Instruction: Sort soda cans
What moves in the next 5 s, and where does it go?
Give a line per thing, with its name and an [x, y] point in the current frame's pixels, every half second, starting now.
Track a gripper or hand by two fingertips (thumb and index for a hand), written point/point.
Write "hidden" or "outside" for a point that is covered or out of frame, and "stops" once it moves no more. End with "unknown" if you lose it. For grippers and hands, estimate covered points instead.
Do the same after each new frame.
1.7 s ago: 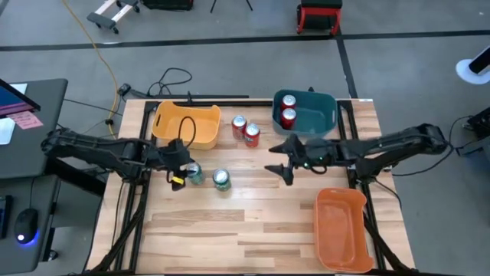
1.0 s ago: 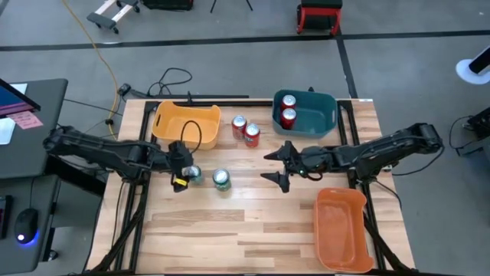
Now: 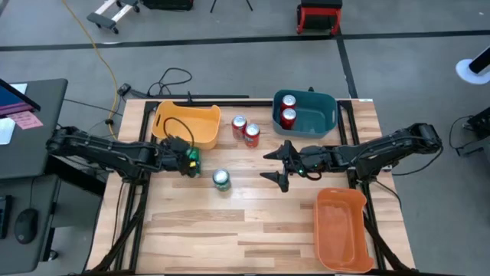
green soda can: [194, 163] [196, 163] [198, 163] [186, 173] hidden hidden hidden [199, 172] [202, 166] [208, 166] [214, 169]
robot's left gripper: [186, 149]/[198, 158] [188, 155]/[202, 160] [189, 159]/[200, 167] [185, 161]/[192, 173] [198, 166]/[200, 181] [200, 169]/[202, 185] [198, 166]/[202, 182] [182, 168]/[188, 183] [187, 162]/[192, 177] [195, 167]/[199, 182] [199, 168]/[203, 184]

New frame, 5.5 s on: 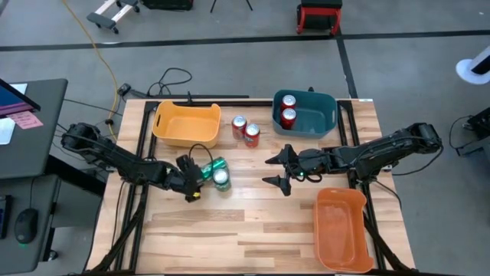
green soda can: [214, 169] [216, 168] [215, 165] [216, 163] [209, 165] [196, 173] [186, 181] [184, 182] [185, 182] [186, 182] [189, 175]
robot's left gripper: [200, 169]/[205, 184] [203, 166]/[211, 182] [204, 164]/[213, 178] [207, 161]/[213, 174] [200, 162]/[206, 175] [184, 165]/[184, 180] [179, 172]/[175, 187] [182, 172]/[179, 189] [183, 171]/[182, 190] [183, 165]/[188, 183] [183, 172]/[187, 189]

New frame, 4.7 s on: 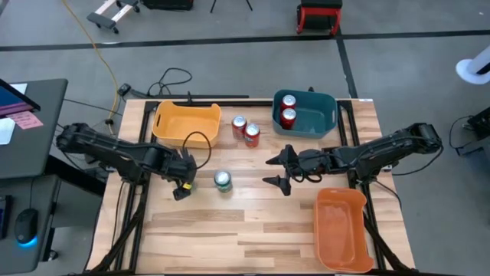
green soda can: [187, 182] [191, 171] [194, 160] [199, 142] [204, 112] [204, 114] [206, 115] stops
robot's left gripper: [183, 170]/[188, 187] [184, 172]/[187, 187] [186, 165]/[189, 179] [187, 124]/[194, 137] [196, 104]/[204, 115] [201, 107]/[208, 118] [202, 110]/[210, 120] [200, 111]/[208, 122] [192, 103]/[202, 114] [206, 124]/[212, 139] [228, 161]/[229, 179]

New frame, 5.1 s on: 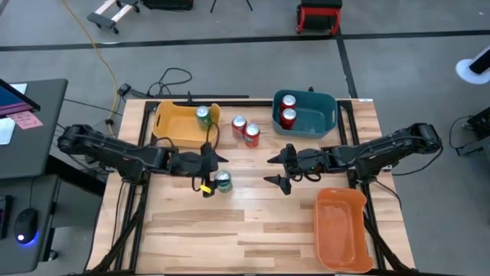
green soda can: [223, 182] [223, 182] [223, 180] [228, 180] [231, 180] [225, 169] [213, 142] [203, 129] [200, 127] [204, 129] [206, 131]
robot's left gripper: [228, 161]/[230, 179] [226, 168]/[227, 185] [223, 169]/[224, 185] [229, 171]/[230, 187] [232, 171]/[233, 185] [228, 161]/[229, 176] [208, 130]/[214, 143] [197, 118]/[205, 130] [194, 115]/[204, 126] [199, 121]/[209, 130] [203, 123]/[213, 132]

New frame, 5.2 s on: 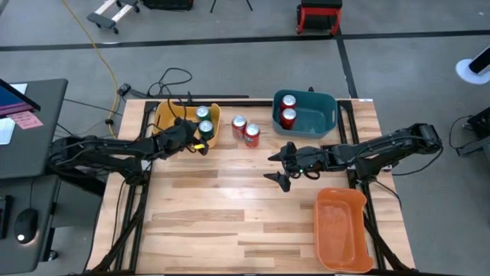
robot's left gripper: [203, 123]/[212, 132] [202, 125]/[211, 134] [197, 123]/[208, 133] [197, 121]/[208, 131] [199, 124]/[206, 138] [210, 152]/[213, 167] [214, 165]/[219, 179] [219, 166]/[224, 180] stops
robot's right gripper: [263, 176]/[268, 160] [264, 176]/[268, 160] [264, 176]/[268, 160] [263, 175]/[268, 159] [252, 158]/[260, 144] [251, 141]/[259, 127] [249, 139]/[255, 124] [250, 128]/[259, 115] [246, 127]/[255, 115] [246, 132]/[252, 117] [247, 132]/[253, 119]

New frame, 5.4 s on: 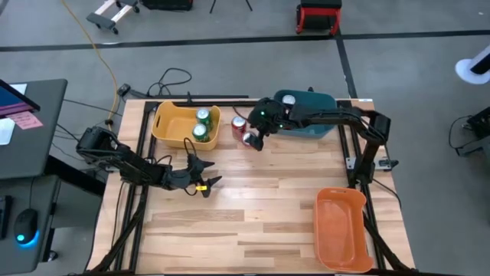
red soda can: [250, 139] [260, 141] hidden [266, 159] [263, 166] [260, 173] [256, 178] [251, 182] [251, 183] [254, 183] [256, 182]
human hand: outside [475, 236]/[468, 241] [428, 174]/[423, 179] [406, 121]/[403, 127] [389, 89]/[387, 94] [371, 38]/[368, 43] outside outside outside outside outside
robot's left gripper: [216, 164]/[223, 176] [216, 164]/[223, 177] [216, 164]/[223, 177] [216, 165]/[222, 178] [217, 166]/[224, 179] [217, 166]/[223, 180] [218, 166]/[224, 179] [233, 162]/[238, 178] [236, 166]/[241, 181] [242, 169]/[247, 184] [243, 169]/[248, 185]
robot's right gripper: [247, 142]/[253, 128] [251, 141]/[257, 127] [262, 164]/[267, 149] [269, 187]/[272, 169] [268, 170]/[274, 153] [267, 183]/[273, 168] [266, 184]/[269, 172] [261, 193]/[263, 179] [257, 193]/[258, 178] [260, 191]/[261, 175] [263, 186]/[263, 170]

